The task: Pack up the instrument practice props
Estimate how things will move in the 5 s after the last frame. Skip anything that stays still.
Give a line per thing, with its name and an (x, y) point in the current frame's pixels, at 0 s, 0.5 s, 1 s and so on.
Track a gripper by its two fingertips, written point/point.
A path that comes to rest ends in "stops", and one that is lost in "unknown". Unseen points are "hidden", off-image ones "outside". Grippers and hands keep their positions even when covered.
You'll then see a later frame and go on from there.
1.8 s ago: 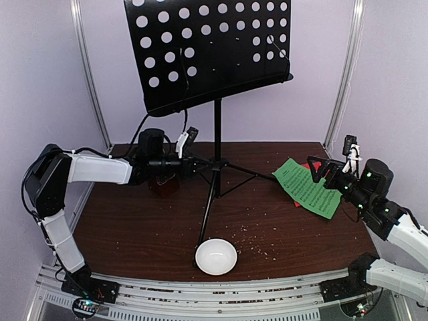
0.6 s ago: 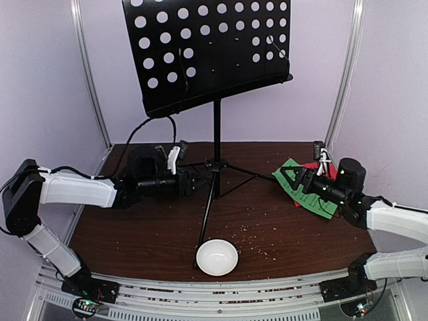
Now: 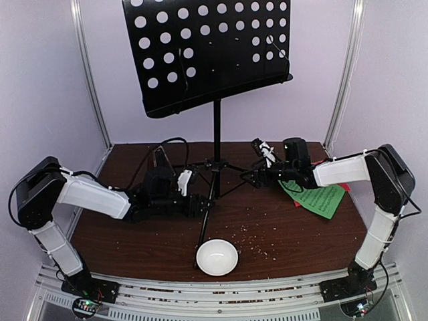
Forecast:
black perforated music stand: (213, 121) (211, 116) (217, 115) (222, 111) (220, 110) (219, 114) (219, 115) (219, 115) (220, 115) (222, 110) (224, 106)
left gripper: (214, 201)/(211, 209) (213, 197)/(208, 206) (210, 195)/(204, 203) (207, 189)/(201, 197) (204, 189)/(198, 196) (204, 195)/(198, 202) (205, 197)/(198, 204) (205, 197)/(198, 204) (205, 197)/(198, 204) (209, 184)/(202, 192) (212, 174)/(204, 185)
right gripper: (241, 175)/(250, 184) (243, 172)/(251, 179) (246, 176)/(254, 183) (246, 178)/(254, 186) (243, 182)/(251, 190) (234, 176)/(248, 191) (227, 141)/(229, 155) (220, 114)/(221, 125) (218, 110)/(222, 119) stops

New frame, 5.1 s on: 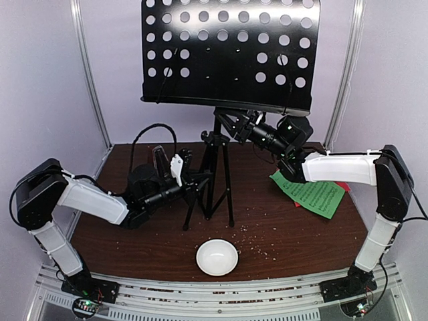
black perforated music stand: (224, 106) (216, 108) (213, 108) (217, 106) (221, 104) (228, 103) (232, 104) (239, 116) (228, 155) (221, 179) (220, 185)
left gripper: (212, 174)/(205, 185) (217, 177)/(206, 194) (226, 174)/(214, 194) (231, 167)/(220, 188) (231, 164)/(221, 183) (235, 163)/(226, 182) (229, 166)/(219, 183) (212, 178)/(202, 190) (200, 204)/(191, 203) (194, 220)/(187, 211) (192, 222)/(189, 214)
right gripper: (216, 110)/(220, 118) (212, 120)/(216, 128) (211, 124)/(214, 132) (212, 122)/(216, 130) (214, 119)/(217, 127) (218, 117)/(221, 125) (217, 118)/(219, 126) (215, 123)/(218, 133) (231, 150)/(233, 162) (243, 171)/(246, 185) (249, 184)/(254, 200)

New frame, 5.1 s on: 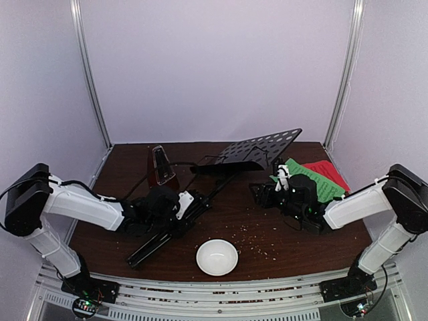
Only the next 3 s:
black perforated music stand: (219, 186) (229, 184) (209, 183) (209, 184) stops
left gripper: (192, 223)/(189, 214) (203, 219)/(199, 211) (193, 217)/(188, 206) (195, 216)/(188, 206) (187, 206)/(179, 201) (150, 179)/(144, 185) (124, 160)/(121, 175)
right gripper: (250, 185)/(255, 201) (271, 197)/(275, 213) (297, 179)/(296, 202) (304, 175)/(301, 197) (311, 173)/(308, 194) (327, 171)/(324, 188) (338, 170)/(335, 184)

